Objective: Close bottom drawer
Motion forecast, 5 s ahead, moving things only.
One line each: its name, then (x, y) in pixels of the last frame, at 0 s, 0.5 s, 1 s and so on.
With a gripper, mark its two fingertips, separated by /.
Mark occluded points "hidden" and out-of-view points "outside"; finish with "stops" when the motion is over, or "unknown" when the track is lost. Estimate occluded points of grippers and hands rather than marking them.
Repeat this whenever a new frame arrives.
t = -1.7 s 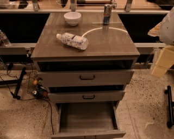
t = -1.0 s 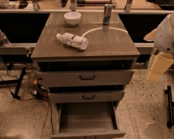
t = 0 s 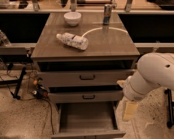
gray bottom drawer with black handle: (88, 121) (88, 121) (88, 121) (88, 121) (88, 121) (88, 121) (88, 121) (88, 121) (88, 121) (88, 120) (88, 115)
robot gripper with yellow fingers: (117, 82)/(125, 120) (114, 89)/(120, 126) (108, 99)/(114, 132) (104, 108)/(108, 138) (104, 110)/(108, 138) (105, 110)/(107, 136) (105, 112)/(106, 136) (105, 114)/(106, 137) (104, 117)/(105, 137) (103, 121)/(104, 133) (101, 119)/(102, 123)

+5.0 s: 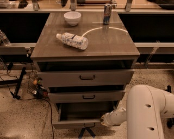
gray bottom drawer with black handle: (88, 115) (88, 116) (88, 116) (88, 116) (88, 116) (88, 116) (88, 116) (88, 116) (87, 115) (87, 113) (87, 111)
robot gripper with yellow fingers: (101, 119)/(102, 123) (101, 120)/(102, 124) (101, 120)/(101, 124) (105, 112)/(107, 131) (107, 114)/(108, 131) (107, 120)/(108, 129) (106, 124)/(106, 130) (105, 126)/(105, 131) (102, 123)/(102, 127) (98, 118)/(98, 122) (96, 114)/(96, 117)

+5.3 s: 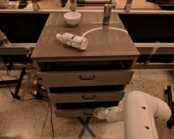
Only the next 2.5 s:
robot gripper with yellow fingers: (94, 111)/(94, 114) (97, 111)/(97, 115) (100, 112)/(100, 115) (104, 112)/(104, 116) (110, 114)/(110, 117) (116, 115)/(116, 118)

